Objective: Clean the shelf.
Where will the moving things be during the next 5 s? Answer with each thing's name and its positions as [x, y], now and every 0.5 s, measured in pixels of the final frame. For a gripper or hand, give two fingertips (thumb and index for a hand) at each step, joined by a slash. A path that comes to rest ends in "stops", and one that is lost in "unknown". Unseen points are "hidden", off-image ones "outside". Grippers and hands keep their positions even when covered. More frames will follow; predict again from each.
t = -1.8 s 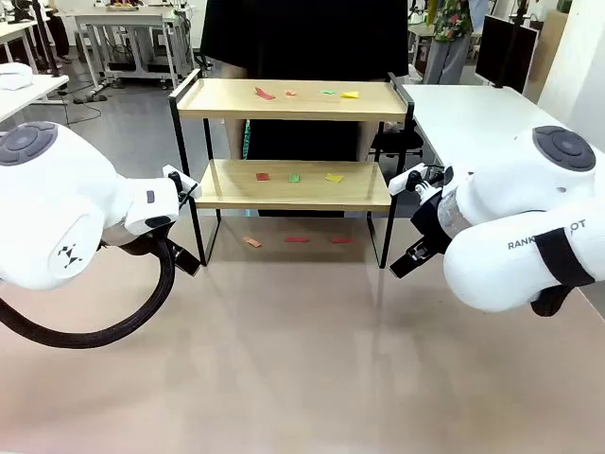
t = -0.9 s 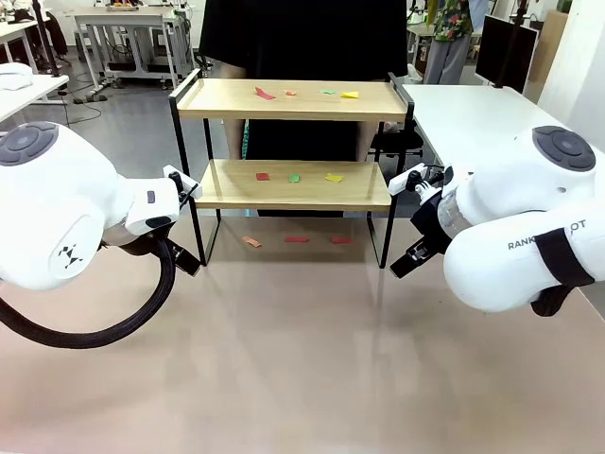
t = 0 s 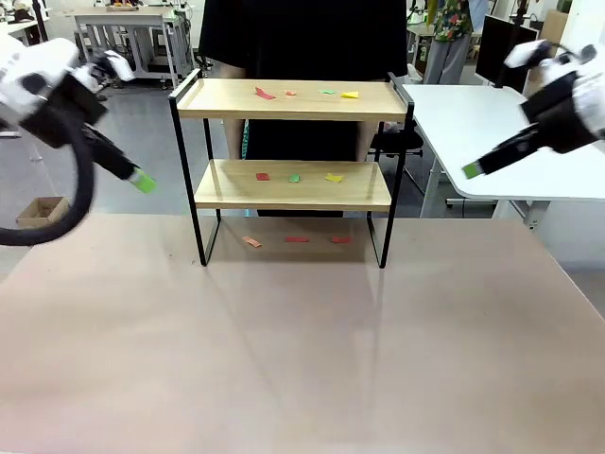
turquoise microfiber duster: [251, 156] [251, 156] [251, 156] [251, 156] [251, 156] [251, 156] [251, 156] [251, 156] [252, 156] [250, 154] [206, 117]
hand on the left: [243, 180]/[237, 194] [243, 180]/[237, 194] [243, 180]/[237, 194] [244, 180]/[238, 194] [243, 180]/[238, 194] [243, 180]/[237, 194] [243, 180]/[237, 194] [244, 180]/[238, 194] [245, 180]/[239, 194] [240, 178]/[234, 192] [192, 128]/[182, 143]
robot's left gripper: [148, 189]/[137, 173] [82, 186]/[96, 169] [82, 190]/[96, 172] [76, 181]/[89, 165] [53, 166]/[74, 147] [61, 168]/[82, 147] [78, 169]/[93, 146] stops
robot's right gripper: [496, 157]/[467, 172] [526, 173]/[515, 189] [524, 179]/[513, 195] [541, 172]/[531, 186] [562, 155]/[558, 170] [568, 154]/[562, 169] stops

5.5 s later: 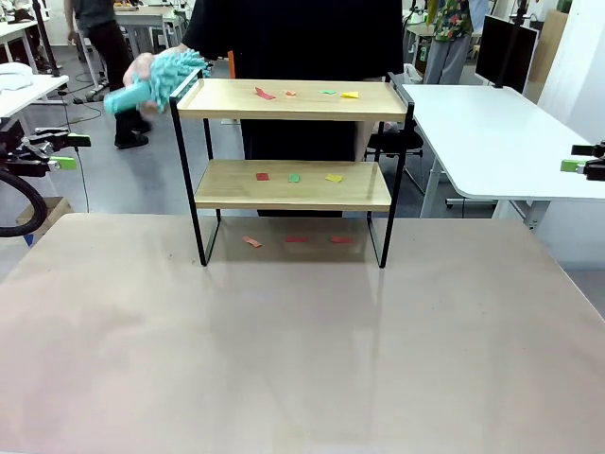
turquoise microfiber duster: [162, 79] [153, 91] [150, 90] [155, 89] [158, 88] [156, 86] [152, 87] stops
hand on the left: [144, 78]/[130, 94] [131, 92]/[119, 107] [128, 91]/[115, 106] [133, 92]/[120, 107] [137, 92]/[124, 107] [134, 90]/[122, 105] [130, 90]/[118, 104] stops
robot's left gripper: [77, 166]/[91, 143] [77, 166]/[91, 143] [77, 166]/[91, 143] [71, 148]/[83, 124] [57, 63]/[51, 42] [82, 42]/[59, 17] [87, 48]/[64, 21] [91, 56]/[57, 30] [99, 96]/[56, 71] [114, 114]/[72, 92] [123, 123]/[82, 103]

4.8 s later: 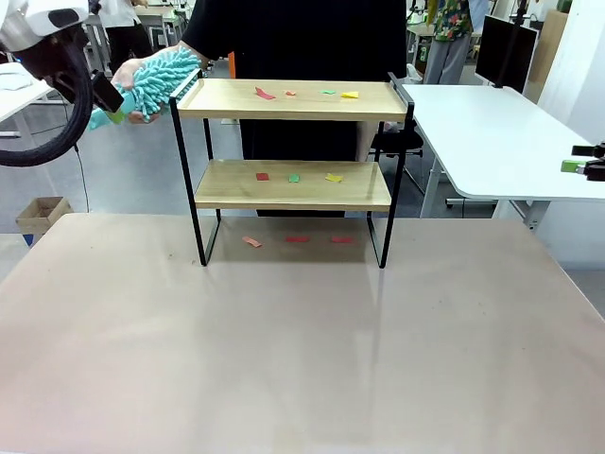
turquoise microfiber duster: [151, 85] [151, 85] [152, 85] [152, 86] [151, 87] [150, 89] [142, 94] [115, 108] [49, 149] [73, 235] [91, 278]
hand on the left: [128, 88]/[117, 102] [128, 88]/[117, 102] [129, 88]/[117, 102] [128, 86]/[118, 102] [157, 116]/[149, 131] [219, 169]/[213, 181] [246, 175]/[241, 190] stops
robot's left gripper: [119, 120]/[78, 99] [120, 125]/[91, 111] [113, 122]/[101, 116] [112, 121]/[106, 119] [110, 117]/[104, 115] [111, 120]/[105, 119] [111, 120]/[105, 119] [58, 119]/[51, 116] outside outside outside

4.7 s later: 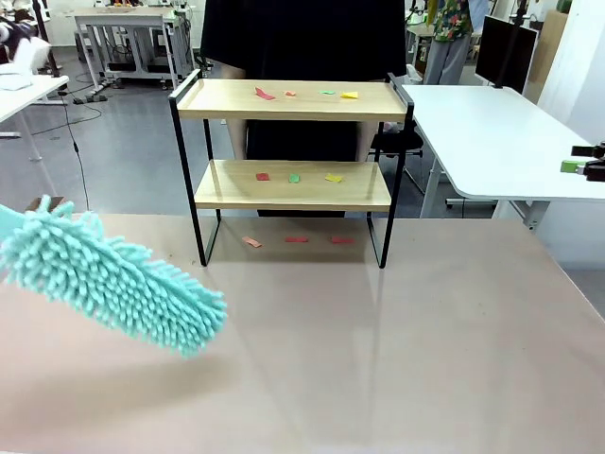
turquoise microfiber duster: [83, 270] [96, 283] [97, 287] [96, 288] [96, 288] [96, 288] [96, 288] [168, 217] [287, 99] [381, 6] [373, 15]
hand on the left: [244, 178]/[238, 192] [245, 178]/[240, 192] [256, 166]/[249, 178] [275, 86]/[267, 92] [275, 65]/[267, 77] [272, 70]/[266, 82] [272, 70]/[266, 82] [264, 96]/[259, 109] [253, 140]/[247, 154] [244, 176]/[238, 190] [243, 177]/[238, 191]
robot's left gripper: outside outside outside outside outside outside outside outside [75, 90]/[78, 92] outside [335, 27]/[324, 29]

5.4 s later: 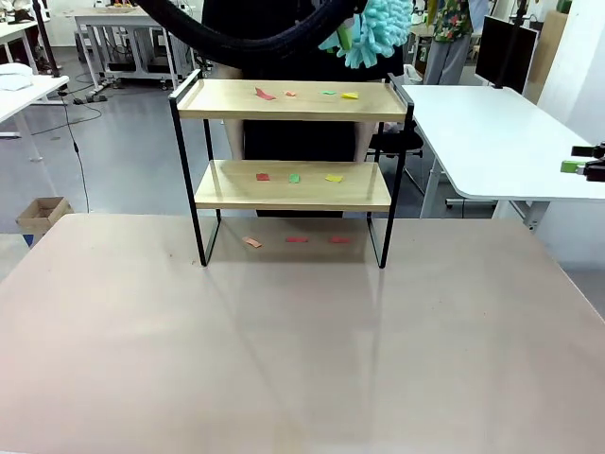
turquoise microfiber duster: [367, 23] [372, 19] [373, 19] [377, 41] [380, 63] [382, 76] [374, 73] [333, 64] [264, 65] [198, 43] [189, 20]
red paper scrap: [265, 94] [265, 94] [265, 94] [265, 94] [265, 94] [265, 94] [265, 94] [265, 94] [225, 96] [197, 98] [188, 98]
small orange paper scrap: [290, 94] [290, 94] [290, 94] [290, 94] [290, 94] [290, 94] [290, 94] [283, 93] hidden [206, 180] [208, 181]
green paper scrap: [328, 93] [328, 93] [328, 93] hidden hidden hidden hidden [291, 92] hidden [186, 131] hidden
yellow paper scrap: [350, 95] [350, 95] [350, 95] hidden hidden hidden hidden [287, 95] hidden [169, 152] [145, 209]
robot's left gripper: [347, 41]/[337, 43] [358, 35]/[347, 35] [377, 56]/[367, 55] [395, 71]/[386, 72] [393, 98]/[384, 99] [391, 117]/[382, 119] [391, 116]/[382, 117] [342, 99]/[333, 100] [270, 104]/[262, 105] [184, 82]/[174, 80] [200, 45]/[190, 42]

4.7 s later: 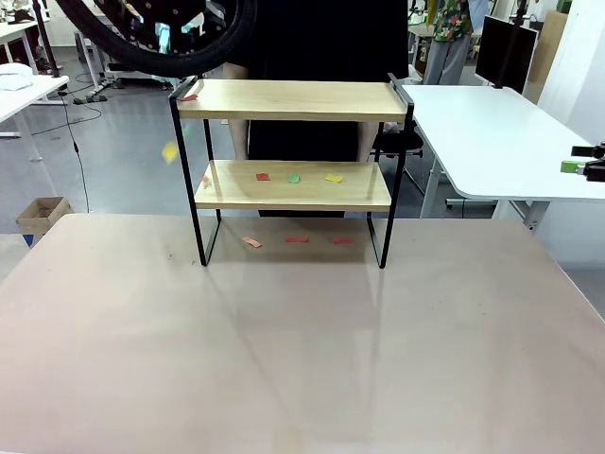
turquoise microfiber duster: [172, 32] [200, 11] [219, 9] [236, 36] [252, 63] [199, 174] [168, 273] [163, 295] [162, 299] stops
yellow paper scrap: [169, 152] [129, 247] stops
hand on the right: [357, 180]/[359, 194] [356, 180]/[358, 194] [356, 180]/[358, 194] [356, 180]/[357, 194] [355, 180]/[357, 194] [354, 180]/[356, 194] [354, 180]/[356, 194] [355, 180]/[357, 194] [355, 180]/[357, 194] [341, 168]/[341, 182] [322, 154]/[320, 166]
robot's left gripper: [170, 65]/[160, 62] [194, 51]/[184, 48] [215, 51]/[204, 48] outside [137, 48]/[133, 50] [8, 142]/[12, 140] [18, 225]/[23, 220] [19, 247]/[24, 242] stops

